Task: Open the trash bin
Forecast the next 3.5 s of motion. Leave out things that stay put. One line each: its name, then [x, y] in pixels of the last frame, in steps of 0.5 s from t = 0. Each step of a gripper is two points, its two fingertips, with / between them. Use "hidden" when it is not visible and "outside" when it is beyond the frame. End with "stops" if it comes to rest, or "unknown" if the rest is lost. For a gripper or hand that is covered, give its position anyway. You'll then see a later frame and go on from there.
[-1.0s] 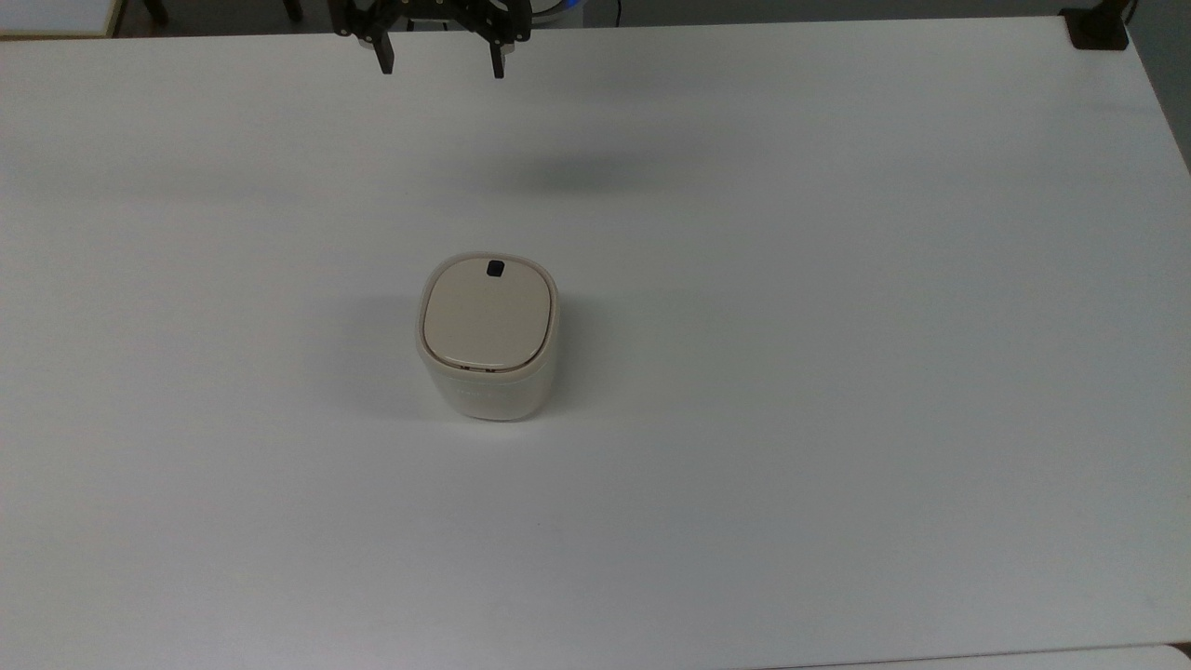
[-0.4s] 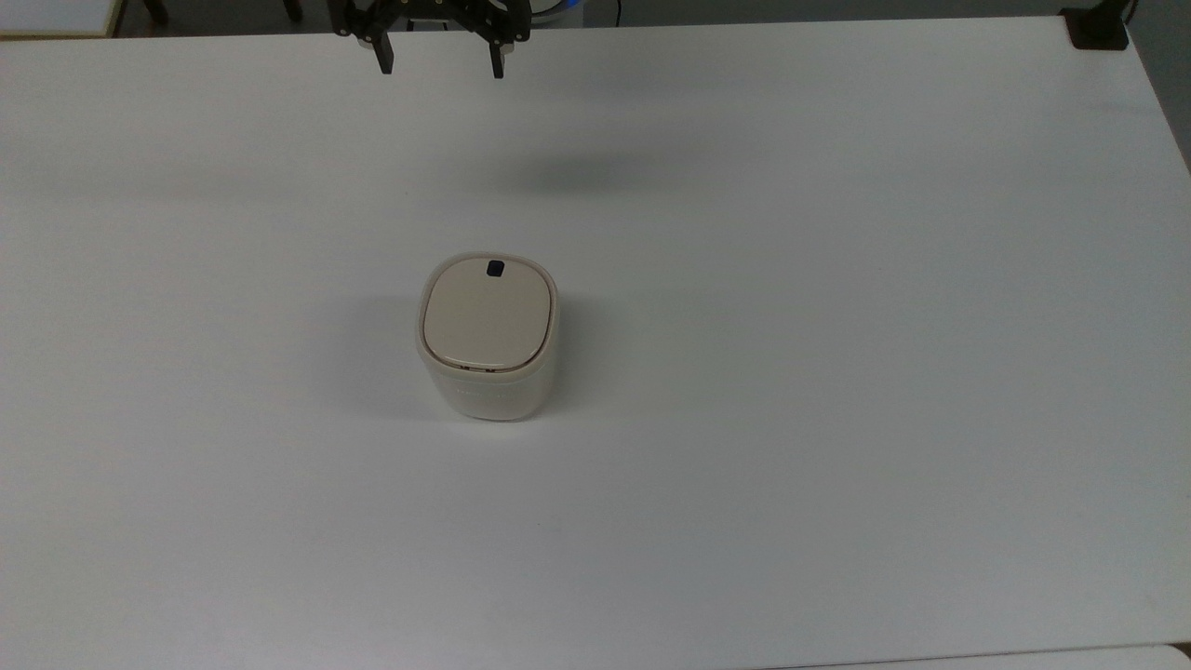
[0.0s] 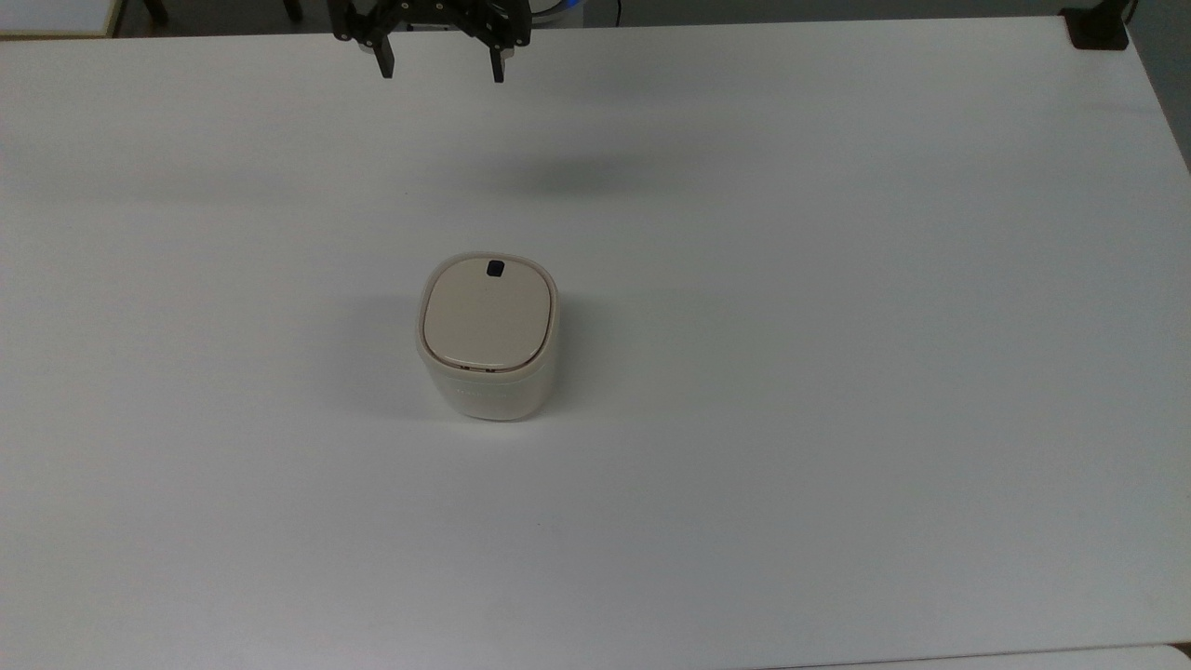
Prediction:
gripper: [401, 73]/[500, 77] [413, 81]/[492, 83] [447, 126]/[448, 126] [452, 230]/[453, 230] [478, 280]/[479, 280] [487, 285]/[488, 285] [447, 205]/[477, 206] [398, 74]/[499, 75]

